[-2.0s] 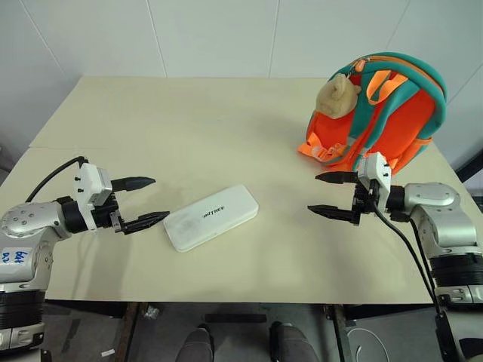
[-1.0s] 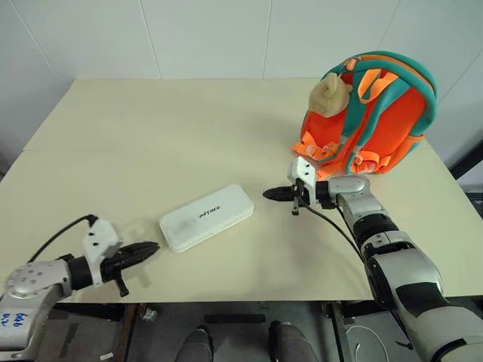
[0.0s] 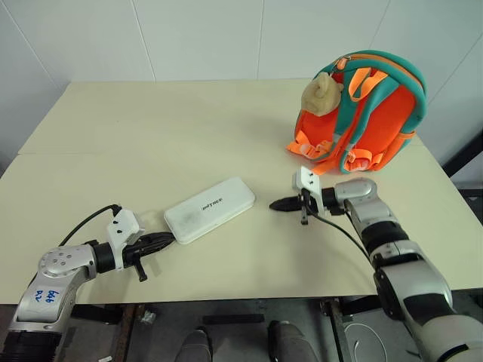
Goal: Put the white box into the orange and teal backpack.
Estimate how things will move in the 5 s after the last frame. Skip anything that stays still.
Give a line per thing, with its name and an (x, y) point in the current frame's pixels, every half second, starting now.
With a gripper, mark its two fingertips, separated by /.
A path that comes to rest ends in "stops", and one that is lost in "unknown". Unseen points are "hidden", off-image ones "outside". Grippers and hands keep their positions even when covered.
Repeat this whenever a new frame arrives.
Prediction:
white box: (210, 210) (210, 210) (215, 215) (241, 215) (245, 216) stops
left gripper: (174, 235)/(176, 238) (174, 237)/(176, 240) (169, 228)/(169, 231) (194, 221)/(195, 224) (199, 221)/(200, 224) (158, 210)/(174, 225) (192, 210)/(204, 215) (207, 217)/(217, 212) (211, 219)/(221, 213) (202, 219)/(211, 213) (198, 224)/(207, 219)
right gripper: (269, 205)/(269, 207) (246, 192)/(246, 195) (259, 208)/(259, 210) (287, 219)/(287, 222) (291, 221)/(291, 223) (318, 204)/(310, 224) (302, 207)/(296, 231) (287, 209)/(281, 234) (282, 206)/(276, 232) (291, 208)/(286, 233) (292, 208)/(288, 234)

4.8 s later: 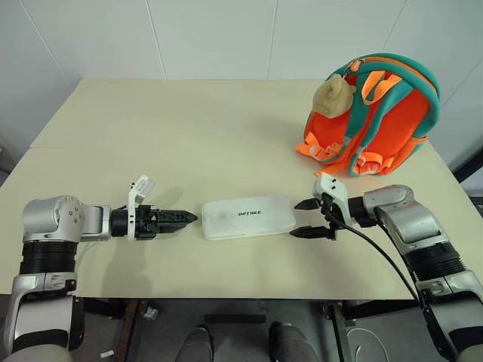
white box: (248, 217) (248, 216) (248, 215) (249, 213) (238, 213) (231, 213) (225, 211) (219, 212) (219, 215) (213, 210) (187, 193)
orange and teal backpack: (371, 114) (371, 114) (371, 114) (371, 114) (371, 114) (371, 113) (372, 109) (372, 109) (366, 110) (358, 109) (328, 120)
beige plush zipper charm: (331, 97) (331, 97) (331, 97) (331, 97) (331, 97) (333, 95) (337, 91) (337, 92) (330, 95) (316, 89) (285, 105)
left gripper: (189, 222)/(198, 218) (210, 225)/(220, 219) (213, 224)/(223, 214) (215, 223)/(226, 210) (218, 221)/(228, 209) (218, 219)/(225, 210) (212, 221)/(217, 214) (208, 225)/(211, 219) (208, 228)/(212, 222) (203, 225)/(206, 218) (181, 209)/(183, 203)
right gripper: (294, 207)/(289, 233) (291, 208)/(286, 235) (294, 205)/(289, 232) (299, 201)/(294, 228) (281, 200)/(276, 226) (293, 187)/(285, 210) (338, 156)/(319, 175) (378, 138)/(351, 154) (375, 127)/(348, 143) (340, 115)/(314, 129) (308, 122)/(289, 134)

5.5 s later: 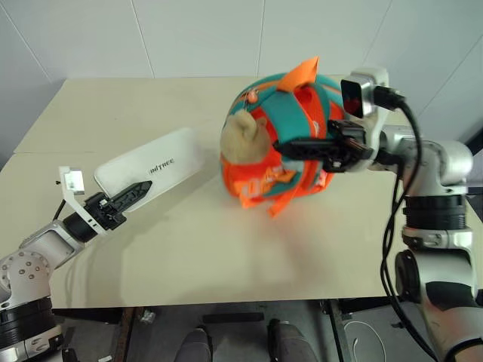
white box: (151, 169) (142, 156) (147, 158) (153, 164) (221, 164) hidden hidden hidden hidden hidden hidden
orange and teal backpack: (283, 138) (273, 164) (274, 167) (274, 170) (275, 171) (274, 173) (275, 173) (276, 171) (275, 172) (272, 173) (274, 175)
beige plush zipper charm: (244, 139) (248, 172) (248, 175) (248, 177) (248, 180) (239, 181) (238, 180) (244, 179) (241, 178) (203, 181) (195, 202)
left gripper: (151, 188)/(152, 181) (141, 179)/(143, 173) (143, 180)/(146, 177) (147, 184)/(152, 183) (217, 175)/(221, 182) (244, 171)/(248, 184) (217, 168)/(222, 196) (222, 164)/(232, 203) (233, 164)/(243, 195) (195, 171)/(204, 190) (189, 194)/(198, 208)
right gripper: (283, 139)/(273, 146) (286, 179)/(281, 187) (284, 186)/(278, 193) (281, 191)/(276, 198) (281, 195)/(276, 201) (277, 197)/(271, 203) (274, 195)/(269, 201) (274, 193)/(269, 199) (273, 194)/(268, 200) (275, 196)/(270, 202) (279, 197)/(274, 203)

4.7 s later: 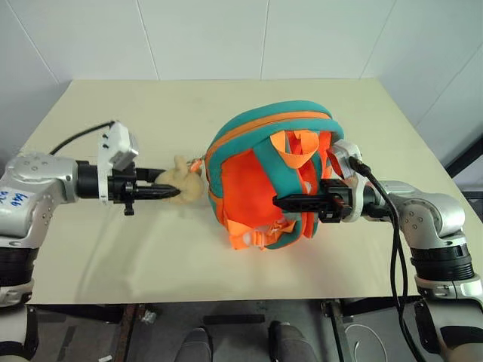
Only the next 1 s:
beige plush zipper charm: (180, 183) (205, 214) (202, 210)
left gripper: (172, 176)/(181, 192) (201, 206)/(209, 219) (174, 200)/(188, 225)
right gripper: (277, 197)/(272, 202) (281, 198)/(275, 203) (320, 187)/(311, 209)

